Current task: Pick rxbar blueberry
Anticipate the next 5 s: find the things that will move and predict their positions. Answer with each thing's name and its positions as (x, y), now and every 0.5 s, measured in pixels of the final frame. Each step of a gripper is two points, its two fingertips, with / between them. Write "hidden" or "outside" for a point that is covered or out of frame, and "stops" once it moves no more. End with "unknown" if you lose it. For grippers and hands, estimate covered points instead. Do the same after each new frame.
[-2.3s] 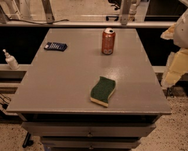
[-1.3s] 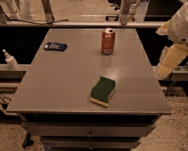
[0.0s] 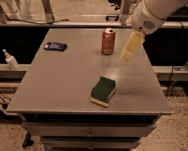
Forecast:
robot gripper: (123, 60)/(127, 22) (110, 57)/(117, 22) (92, 52)/(102, 22) (75, 50)/(86, 22) (62, 51)/(73, 26) (53, 53)/(65, 30) (48, 53)/(62, 32) (46, 54)/(59, 34) (45, 55)/(58, 36) (47, 55)/(57, 39) (47, 54)/(56, 42)

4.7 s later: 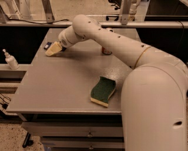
dark blue rxbar snack bar: (56, 47) (55, 47) (53, 50) stops
robot gripper: (47, 55)/(57, 40) (47, 54)/(55, 43) (48, 53)/(52, 45) (48, 53)/(52, 45) (48, 53)/(52, 45) (48, 53)/(52, 45) (48, 53)/(53, 45) (49, 52)/(53, 45) (49, 52)/(53, 45) (48, 55)/(57, 42) (47, 56)/(60, 39)

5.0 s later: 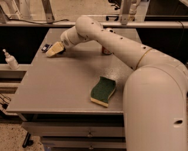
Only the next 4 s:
dark blue rxbar snack bar: (53, 49) (53, 49) (53, 49) (54, 49) (54, 48) (54, 48) (53, 49) (56, 42) (63, 35)
robot gripper: (47, 56)/(60, 39) (46, 55)/(61, 38) (45, 55)/(60, 37) (47, 54)/(57, 40) (50, 52)/(55, 42) (51, 51)/(53, 44) (49, 52)/(52, 45) (52, 46)/(55, 38) (59, 38)/(62, 31)

